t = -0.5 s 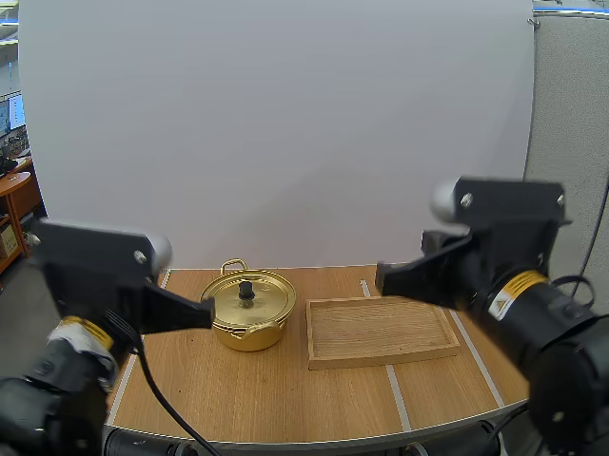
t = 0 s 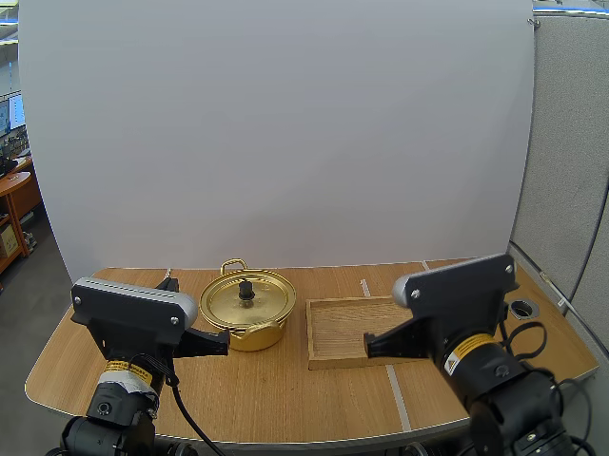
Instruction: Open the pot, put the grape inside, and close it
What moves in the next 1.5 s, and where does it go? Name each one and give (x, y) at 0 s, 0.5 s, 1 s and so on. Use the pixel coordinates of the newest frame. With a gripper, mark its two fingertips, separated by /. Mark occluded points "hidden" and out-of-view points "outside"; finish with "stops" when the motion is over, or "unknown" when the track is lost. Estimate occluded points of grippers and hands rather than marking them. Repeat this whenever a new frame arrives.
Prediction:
left gripper: (120, 294)/(171, 279) (123, 305)/(177, 298) (126, 312)/(181, 310) (129, 316)/(183, 316)
right gripper: (411, 290)/(471, 284) (404, 312)/(464, 304) (402, 321)/(461, 313) (402, 321)/(461, 313)

